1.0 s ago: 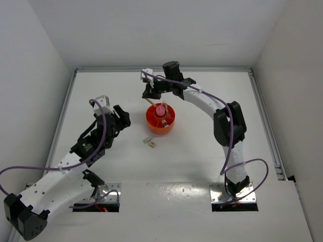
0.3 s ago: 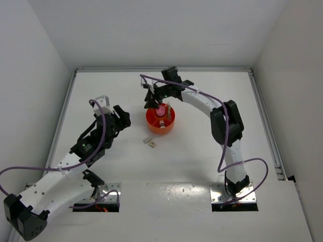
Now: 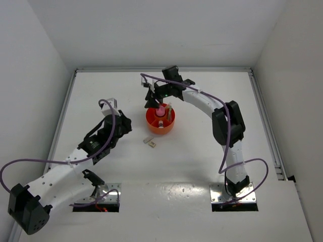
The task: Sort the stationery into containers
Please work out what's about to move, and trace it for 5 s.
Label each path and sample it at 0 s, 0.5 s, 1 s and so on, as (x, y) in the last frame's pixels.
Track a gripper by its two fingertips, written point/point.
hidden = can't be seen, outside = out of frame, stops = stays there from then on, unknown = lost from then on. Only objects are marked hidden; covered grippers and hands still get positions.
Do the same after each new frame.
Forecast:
grey eraser: (148, 139) (148, 139) hidden hidden hidden hidden hidden (152, 120) stops
robot's left gripper: (128, 120)/(130, 120) (135, 136)/(146, 136) (142, 137)/(148, 138) (145, 137)/(151, 139) (150, 140)/(151, 140) (145, 120)/(146, 120) (148, 110)/(149, 110) (148, 112)/(153, 112) (141, 120)/(150, 117) (150, 146)/(159, 143) (148, 149)/(155, 146)
robot's right gripper: (145, 106)/(146, 99) (161, 78)/(165, 72) (176, 100)/(180, 94) (179, 100)/(183, 93) (181, 99)/(185, 93) (181, 99)/(185, 93) (183, 99)/(187, 93) (185, 98)/(189, 92) (185, 100)/(192, 91) (190, 96)/(191, 95) (192, 95)/(194, 93)

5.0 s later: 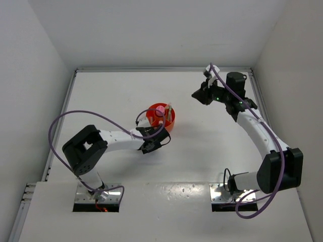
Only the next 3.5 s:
robot's left gripper: (148, 149)/(155, 146) (151, 146)/(154, 145) (144, 110)/(148, 108) (145, 108)/(148, 107) (150, 110)/(153, 109) (148, 114)/(152, 112) (145, 116)/(153, 113) (144, 103)/(145, 103)
robot's right gripper: (192, 95)/(194, 93) (194, 94)/(195, 93) (193, 95)/(195, 94) (195, 95)/(196, 93) (195, 95)/(197, 93) (195, 95)/(197, 93) (195, 95)/(198, 93) (194, 96)/(206, 89)

